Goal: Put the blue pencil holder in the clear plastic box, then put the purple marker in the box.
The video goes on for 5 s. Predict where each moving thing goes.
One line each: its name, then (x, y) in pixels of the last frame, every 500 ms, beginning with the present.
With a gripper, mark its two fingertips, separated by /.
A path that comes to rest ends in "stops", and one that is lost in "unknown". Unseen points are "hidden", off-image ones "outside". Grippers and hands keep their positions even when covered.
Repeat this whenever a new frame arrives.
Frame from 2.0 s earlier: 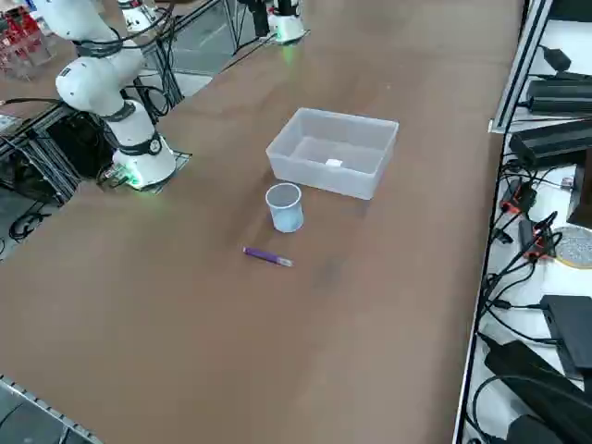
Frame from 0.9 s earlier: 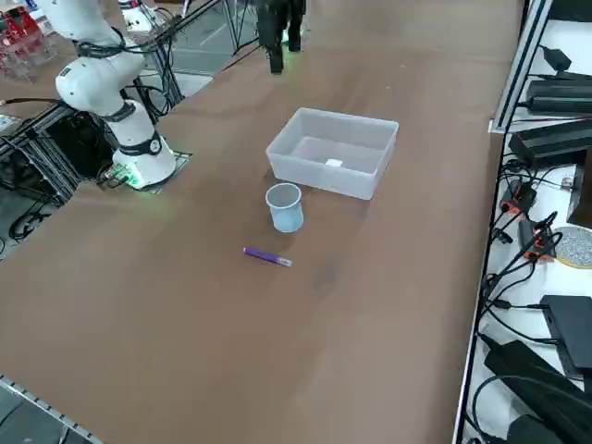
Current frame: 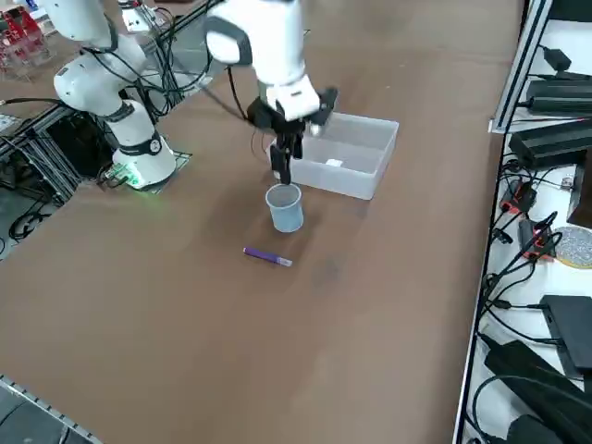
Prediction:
blue pencil holder: (285, 207) (285, 207) (286, 207) (290, 201) (305, 175) (319, 149) (331, 139) (341, 133) (348, 130) (347, 134) (345, 138)
gripper: (286, 183)/(298, 158) (280, 211)/(291, 187) (273, 224)/(283, 202) (276, 221)/(280, 212) (283, 215)/(284, 213) (300, 168)/(301, 166) (336, 118)/(337, 116) (345, 121)/(345, 120) (342, 137)/(343, 136) (339, 144)/(339, 142) (340, 145)/(340, 143)

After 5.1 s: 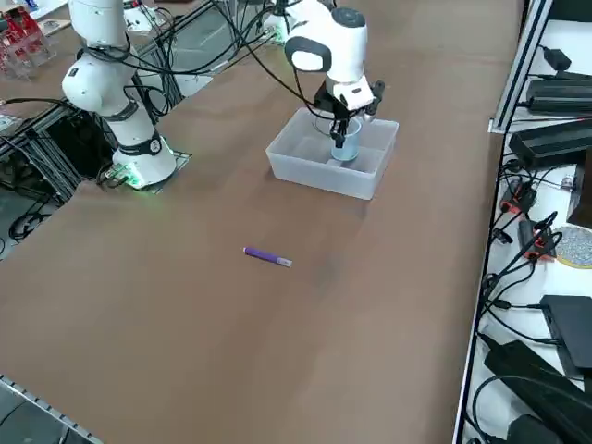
gripper: (340, 145)/(341, 143) (341, 146)/(341, 144) (339, 151)/(344, 138) (343, 143)/(352, 122) (318, 154)/(333, 130) (285, 205)/(301, 181) (269, 249)/(286, 225) (264, 259)/(279, 239) (259, 265)/(272, 247) (260, 265)/(270, 251) (260, 265)/(269, 253)

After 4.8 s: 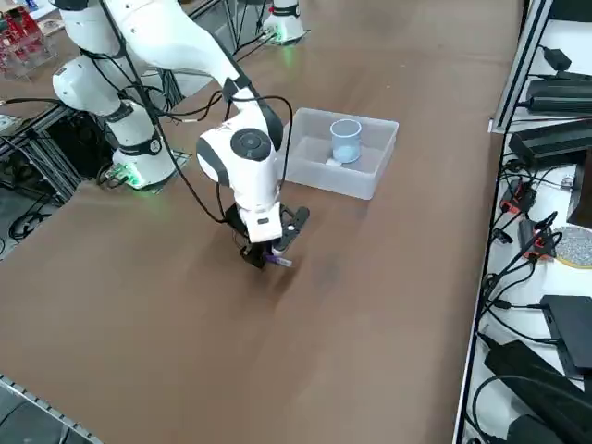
purple marker: (267, 257) (270, 245) (272, 234) (279, 212) (302, 159) (316, 137) (320, 146) (325, 154) hidden hidden hidden
gripper: (260, 265)/(269, 252) (261, 263)/(268, 255) (265, 258)/(268, 253) (271, 212)/(274, 207) (302, 151)/(304, 147) (315, 133)/(317, 130) (315, 149)/(317, 145) (323, 158)/(325, 155) (323, 170)/(325, 167) (323, 173)/(326, 170) (327, 172)/(337, 156)

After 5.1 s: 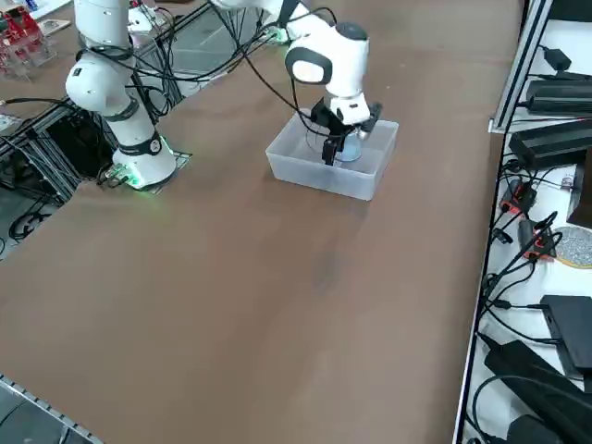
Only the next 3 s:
gripper: (328, 170)/(339, 151) (334, 140)/(346, 121) (338, 109)/(353, 88) (313, 73)/(329, 49) (294, 41)/(313, 16) (271, 43)/(293, 21) (253, 49)/(277, 28)

